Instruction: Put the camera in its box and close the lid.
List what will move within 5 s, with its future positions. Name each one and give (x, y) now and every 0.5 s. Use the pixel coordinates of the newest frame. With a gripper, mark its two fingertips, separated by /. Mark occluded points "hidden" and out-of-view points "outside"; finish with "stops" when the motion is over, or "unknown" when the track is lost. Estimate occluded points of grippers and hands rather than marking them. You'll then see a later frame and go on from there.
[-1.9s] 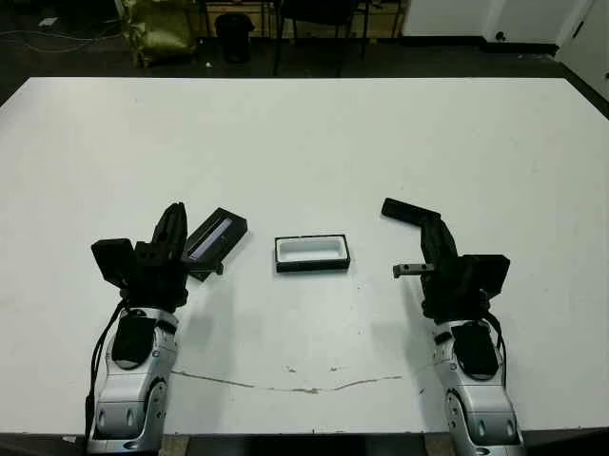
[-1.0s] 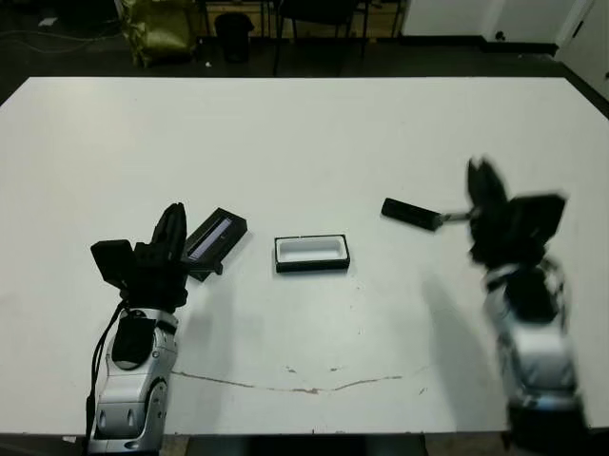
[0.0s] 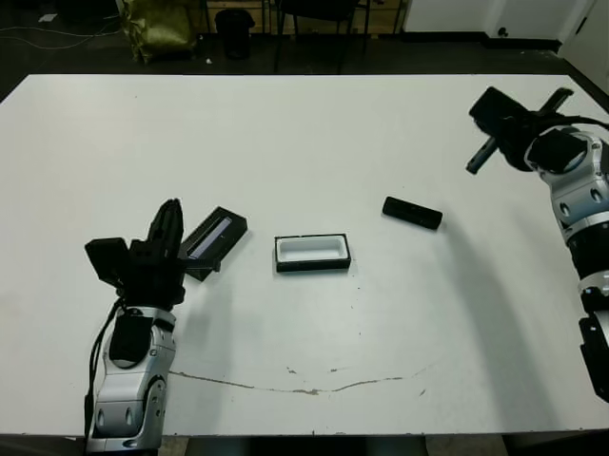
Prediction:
left gripper: (171, 200)/(177, 199) (169, 190)/(174, 190) (164, 182)/(170, 181) (161, 175)/(167, 175) stops
right gripper: (488, 119)/(495, 113) (470, 151)/(475, 144) (460, 173)/(463, 165) (453, 189)/(456, 182) (446, 199)/(449, 193) (445, 198)/(449, 192) (440, 196)/(444, 189) (434, 202)/(438, 195) (430, 209)/(434, 201) (426, 212)/(429, 204) (420, 217)/(424, 210)

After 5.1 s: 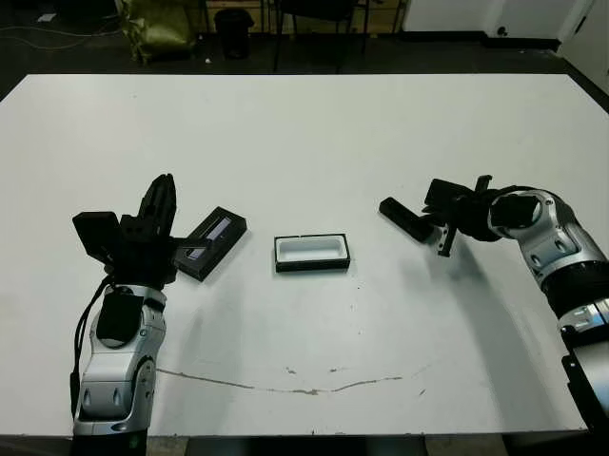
right gripper: (419, 219)/(422, 211) (416, 221)/(419, 213) (413, 223)/(416, 215) (414, 222)/(416, 213) (441, 184)/(446, 177) (422, 174)/(431, 168) (408, 205)/(417, 201) (413, 216)/(421, 215) (382, 229)/(422, 209) (367, 230)/(427, 207) (368, 225)/(431, 212)

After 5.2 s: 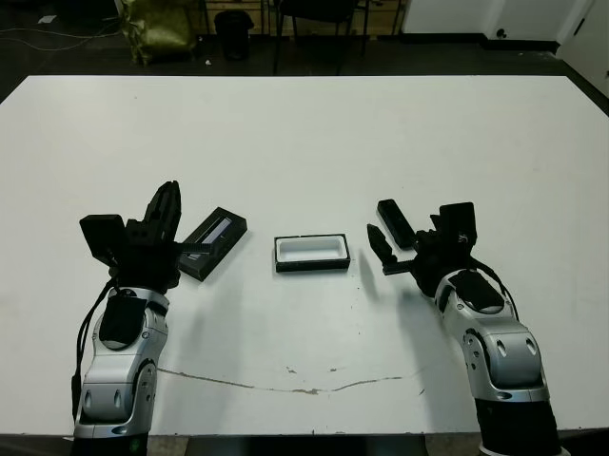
small black camera: (398, 223) (398, 223) (398, 223) (398, 223) (398, 223) (399, 223) (403, 221) (406, 216) (413, 194) (407, 163) (370, 176)
right gripper: (368, 224)/(431, 215) (374, 227)/(437, 218) (373, 230)/(434, 219) (372, 232)/(431, 220) (371, 233)/(430, 222) (380, 231)/(425, 225) (395, 231)/(419, 227) (398, 232)/(422, 226) (407, 212)/(432, 205) (408, 184)/(430, 170) (380, 194)/(396, 172)

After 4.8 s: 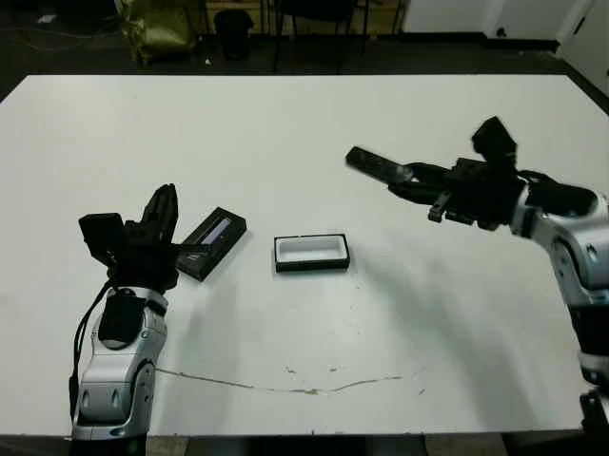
small black camera: (379, 167) (356, 188) (334, 210) (320, 225) (317, 233) (314, 241) (312, 246) stops
right gripper: (388, 187)/(405, 165) (369, 205)/(381, 183) (349, 223)/(356, 200) (337, 236)/(340, 214) (335, 243)/(338, 220) (332, 250)/(335, 227) (330, 255)/(332, 232) (328, 256)/(329, 233) (325, 256)/(326, 234) (324, 260)/(323, 233) (323, 266)/(321, 223)

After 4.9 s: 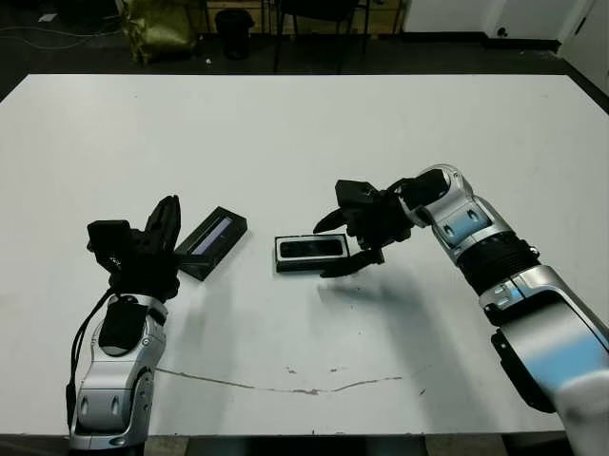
left gripper: (169, 197)/(176, 197) (167, 196)/(173, 196) (164, 196)/(170, 196) (143, 188)/(149, 188) (144, 187)/(150, 187) (147, 196)/(154, 196) (151, 201)/(158, 201) stops
right gripper: (320, 276)/(313, 232) (338, 228)/(352, 187) (356, 180)/(390, 142) (434, 176)/(448, 170) (442, 198)/(454, 196) (423, 199)/(435, 196) (363, 194)/(374, 190) (314, 224)/(324, 221) (310, 231)/(319, 228) (308, 236)/(316, 232) (310, 241)/(318, 237)

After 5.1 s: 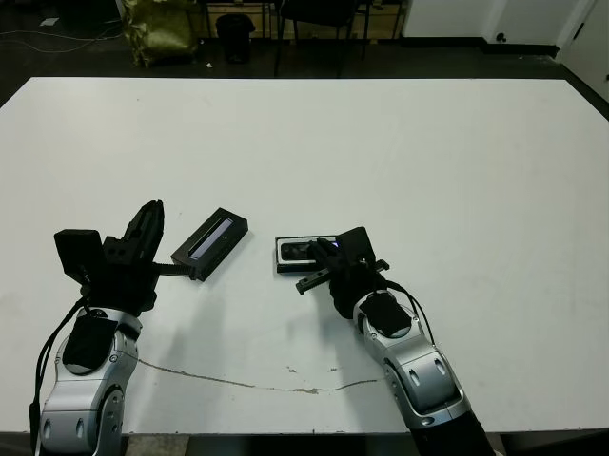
left gripper: (154, 201)/(161, 201) (154, 201)/(161, 201) (155, 202)/(162, 202) (156, 204)/(163, 204) (161, 205)/(167, 205) (161, 216)/(197, 231) (157, 225)/(214, 250) (157, 228)/(218, 254) (160, 227)/(220, 253) (164, 227)/(223, 251) (164, 233)/(223, 254)
right gripper: (310, 242)/(319, 238) (344, 204)/(354, 201) (390, 197)/(400, 196) (442, 213)/(454, 212) (460, 195)/(471, 195) (458, 196)/(469, 196) (450, 202)/(462, 201) (445, 206)/(456, 205) (442, 207)/(453, 207) stops

